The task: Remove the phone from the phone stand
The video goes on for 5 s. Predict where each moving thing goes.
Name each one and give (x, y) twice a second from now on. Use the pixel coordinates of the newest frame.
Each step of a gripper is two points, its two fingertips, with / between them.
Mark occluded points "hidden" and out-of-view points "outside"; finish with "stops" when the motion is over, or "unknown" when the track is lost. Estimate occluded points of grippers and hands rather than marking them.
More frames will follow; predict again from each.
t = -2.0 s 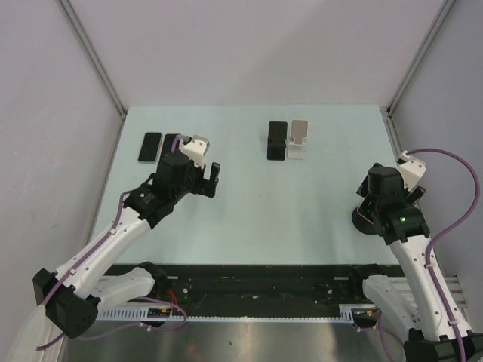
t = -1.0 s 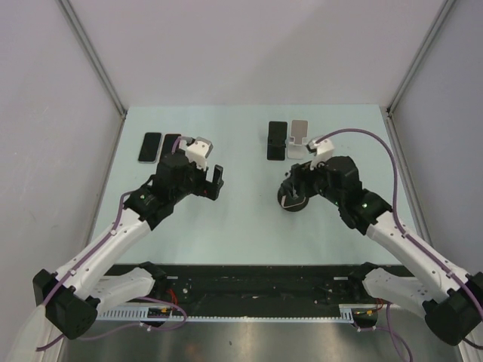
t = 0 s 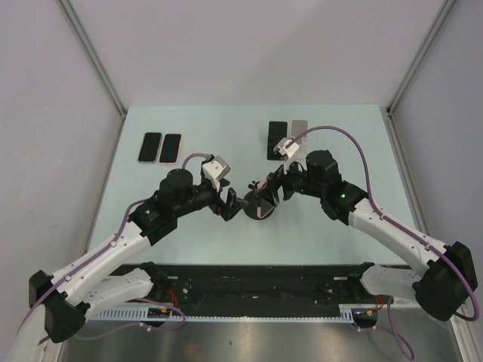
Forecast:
pink phone: (266, 198) (266, 198) (266, 198) (265, 198) hidden hidden (269, 189) (269, 189) hidden (275, 192) (271, 196)
black round-base phone stand: (259, 201) (261, 203) (262, 204) (261, 204) (260, 200) (259, 197) (259, 195) (259, 195) (258, 197) (256, 208) (256, 216)
robot's left gripper: (231, 184)/(248, 202) (236, 190)/(252, 207) (206, 164)/(231, 178) (197, 167)/(224, 179) (195, 167)/(221, 179) (196, 167)/(222, 180) (201, 169)/(226, 183) (201, 169)/(226, 183) (201, 170)/(226, 184) (204, 171)/(228, 186) (222, 181)/(242, 199)
robot's right gripper: (256, 192)/(269, 177) (255, 193)/(271, 175) (254, 180)/(280, 169) (252, 182)/(283, 178) (251, 184)/(278, 181) (251, 186)/(263, 182) (257, 179)/(284, 167) (250, 171)/(279, 165) (261, 173)/(275, 170) (268, 180)/(271, 179) (266, 190)/(268, 188)

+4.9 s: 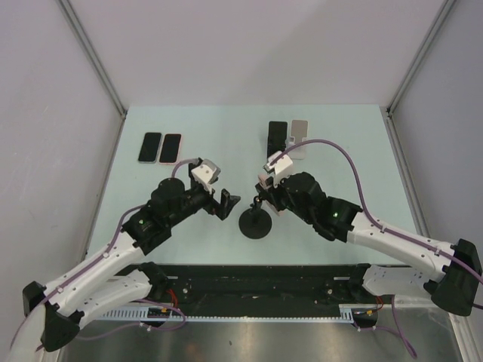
pink phone: (272, 195) (267, 200) (266, 201) (266, 202) (263, 202) (261, 201) (260, 201) stops
black round-base phone stand: (257, 215) (254, 219) (251, 222) (251, 222) (252, 225) (250, 224) (250, 224) (248, 225) (247, 225) (242, 226) (242, 228)
robot's left gripper: (219, 179)/(240, 197) (240, 192)/(260, 209) (246, 197)/(264, 211) (253, 207)/(259, 213) (252, 210)/(257, 214) (250, 209)/(255, 213) (249, 209)/(254, 213) (247, 208)/(253, 211) (243, 206)/(249, 209) stops
robot's right gripper: (267, 189)/(269, 187) (263, 194)/(266, 192) (262, 197)/(264, 195) (261, 197)/(263, 195) (250, 186)/(261, 178) (250, 193)/(263, 184) (251, 193)/(257, 189) (253, 195)/(255, 193) (257, 198)/(259, 196) (259, 197)/(261, 196) (262, 197)/(264, 196)

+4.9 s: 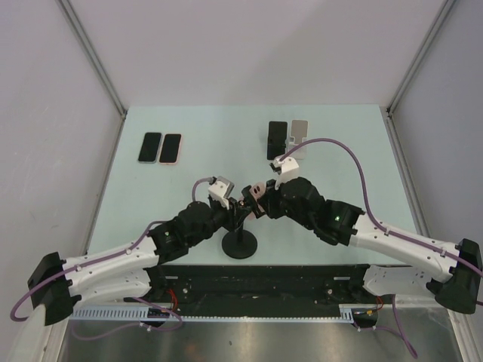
pink phone: (257, 201) (257, 202) (286, 182) (298, 172) (311, 172) (323, 176) (314, 179) (306, 182) (299, 184) (294, 183) (291, 179)
black round-base phone stand: (241, 228) (243, 228) (242, 230) (239, 227) (246, 207) (266, 199) (271, 202) stops
robot's left gripper: (243, 205)/(249, 208) (245, 206)/(251, 209) (238, 212)/(245, 215) (236, 209)/(242, 213) (248, 188)/(255, 192) (272, 177)/(281, 183) (258, 169)/(278, 187) (271, 178)/(291, 204) (277, 178)/(294, 201) (276, 180)/(287, 191) (276, 182)/(276, 183)
robot's right gripper: (261, 197)/(264, 196) (265, 196)/(267, 196) (293, 176)/(296, 176) (298, 172)/(301, 172) (315, 173)/(318, 173) (327, 178)/(330, 178) (319, 180)/(322, 180) (311, 181)/(313, 181) (303, 184)/(305, 184) (302, 183)/(304, 183) (298, 177)/(305, 179)

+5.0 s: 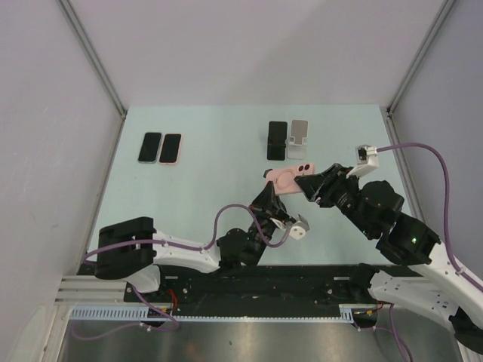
pink phone: (291, 179) (263, 162) (232, 149) (211, 155) (197, 151) (195, 148) (193, 151) stops
robot's left gripper: (274, 183)/(275, 183) (253, 176)/(254, 176) (230, 165)/(231, 166) (211, 173)/(212, 173) (198, 161)/(199, 160) (198, 159)/(199, 159) (190, 161)/(195, 159) (178, 163)/(199, 158) (183, 165)/(205, 163) (181, 166)/(204, 165) (185, 169)/(203, 169)
robot's right gripper: (297, 177)/(306, 178) (293, 172)/(316, 170) (316, 170)/(345, 169) (337, 182)/(371, 182) (350, 183)/(384, 186) (349, 180)/(381, 184) (348, 179)/(380, 183) stops

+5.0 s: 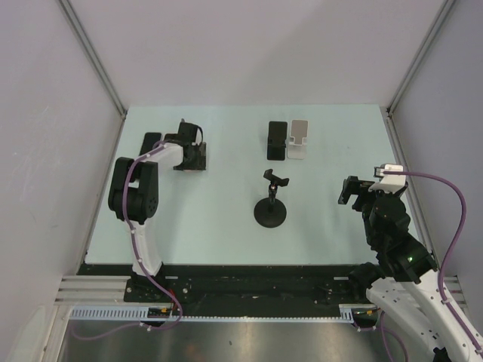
robot's left gripper: (186, 169)/(202, 169) (183, 169)/(196, 170) (185, 167)/(208, 166) (183, 160)/(204, 153) (187, 163)/(204, 158) (187, 161)/(204, 160) (181, 160)/(199, 161) (178, 159)/(198, 160) (177, 162)/(200, 156) (185, 174)/(205, 165) (189, 169)/(208, 159)

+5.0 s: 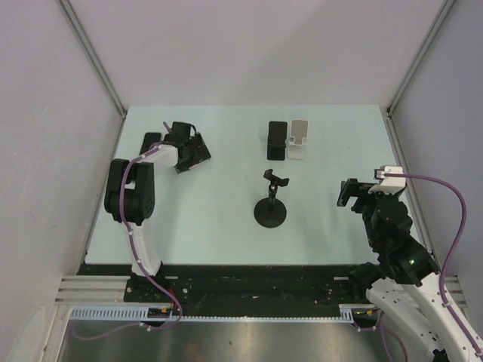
black round-base phone stand: (271, 202) (271, 202) (271, 202) (271, 202) (270, 203) (268, 208) (269, 210) (269, 210) (269, 212) (271, 221) (272, 229)
robot's left gripper: (189, 168)/(208, 158) (188, 167)/(207, 157) (176, 142)/(200, 136) (169, 170)/(195, 174) (179, 172)/(205, 181) (191, 176)/(215, 187) (234, 191)/(255, 209) (258, 189)/(277, 207) (274, 199)/(279, 206) (272, 203)/(276, 210) (276, 213)/(278, 220)
robot's right gripper: (343, 181)/(374, 183) (342, 182)/(372, 183) (299, 189)/(323, 181) (268, 188)/(285, 174) (269, 189)/(281, 177) (268, 188)/(274, 185) (268, 185)/(285, 181) (290, 172)/(313, 165) (300, 188)/(322, 173) (293, 216)/(304, 191) (278, 229)/(283, 207)

